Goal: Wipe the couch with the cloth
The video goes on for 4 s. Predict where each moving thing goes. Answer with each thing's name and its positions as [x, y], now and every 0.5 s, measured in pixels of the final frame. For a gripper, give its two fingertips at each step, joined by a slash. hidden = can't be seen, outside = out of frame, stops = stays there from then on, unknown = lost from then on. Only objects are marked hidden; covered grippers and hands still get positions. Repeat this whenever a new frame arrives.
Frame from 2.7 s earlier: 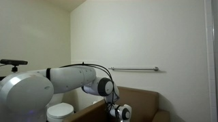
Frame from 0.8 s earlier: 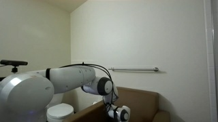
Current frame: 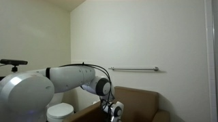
gripper: outside outside outside outside outside outside outside outside outside/[113, 118]

